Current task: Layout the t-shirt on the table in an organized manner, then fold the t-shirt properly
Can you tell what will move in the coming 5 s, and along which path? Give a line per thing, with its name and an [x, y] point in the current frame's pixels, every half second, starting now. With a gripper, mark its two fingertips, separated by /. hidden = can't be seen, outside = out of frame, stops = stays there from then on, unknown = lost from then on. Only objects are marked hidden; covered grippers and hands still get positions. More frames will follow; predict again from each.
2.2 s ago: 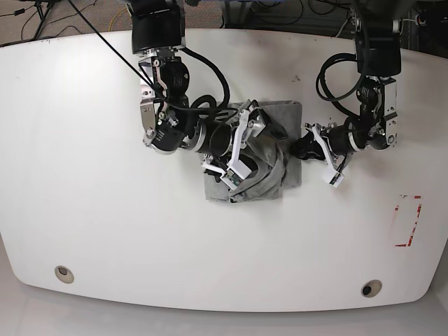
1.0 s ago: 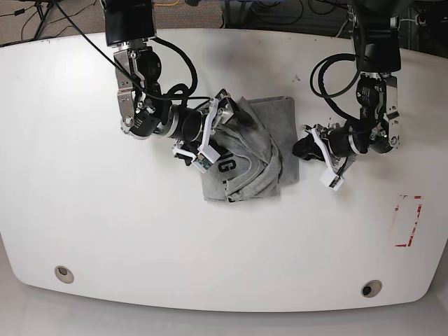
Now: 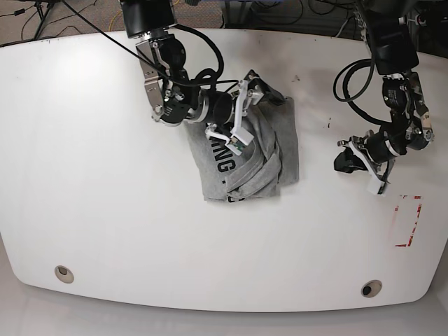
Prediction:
grey printed t-shirt: [246, 149] [246, 148] [246, 147] [247, 147] [248, 146] [252, 146] [253, 146] [253, 146] [253, 144] stops
robot's left gripper: [339, 172]/[336, 171] [369, 176]/[366, 176] [373, 176]/[370, 175] [370, 171]/[368, 171] [372, 170]/[369, 170] [355, 180]/[352, 178] [295, 152]/[292, 149] [279, 129]/[277, 125] [277, 127]/[275, 124] [278, 156]/[276, 153] [295, 185]/[292, 182]
robot's right gripper: [280, 106]/[258, 131] [315, 117]/[294, 146] [260, 147]/[235, 173] [265, 142]/[241, 164] [318, 154]/[296, 177] [293, 187]/[268, 209] [245, 194]/[230, 206] [240, 201]/[234, 206] [216, 183]/[211, 187] [198, 156]/[192, 159] [210, 165]/[204, 169]

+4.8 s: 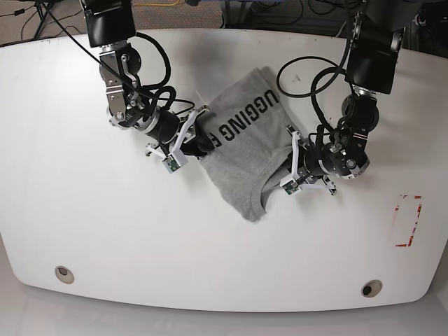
grey printed t-shirt: [254, 142] [259, 144] [260, 144] [262, 136] [270, 142] [275, 146] [275, 146] [275, 147] [327, 148] [379, 134] [412, 126]
robot's left gripper: [288, 170]/[286, 167] [284, 187]/[281, 183] [263, 125]/[261, 122] [273, 122]/[270, 119] [304, 142]/[302, 139] [301, 162]/[299, 158] [268, 195]/[264, 193] [246, 166]/[243, 164] [297, 163]/[294, 161] [355, 147]/[352, 145] [391, 142]/[388, 140]
robot's right gripper: [209, 154]/[204, 158] [210, 167]/[204, 171] [209, 152]/[203, 155] [213, 130]/[207, 133] [232, 123]/[226, 127] [212, 143]/[206, 147] [172, 163]/[166, 166] [161, 160]/[155, 163] [151, 157]/[145, 159] [153, 153]/[147, 156] [155, 147]/[148, 150]

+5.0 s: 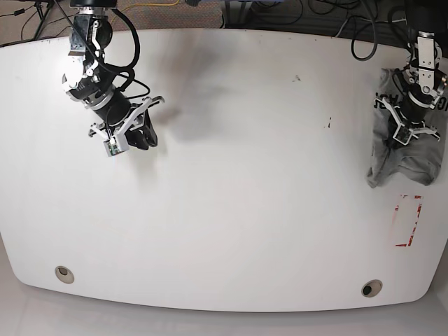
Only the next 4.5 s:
grey printed t-shirt: [412, 126] [434, 121] [440, 118] [445, 116] stops
robot's left gripper: [391, 142]/[388, 140] [414, 138]/[411, 136] [421, 155]/[419, 152] [385, 172]/[381, 171] [359, 121]/[355, 120] [346, 43]/[342, 41] outside outside outside outside
robot's right gripper: [155, 147]/[148, 150] [155, 145]/[149, 148] [155, 146]/[148, 149] [151, 139]/[144, 142] [148, 102]/[141, 104] [140, 51]/[133, 53] outside outside outside outside

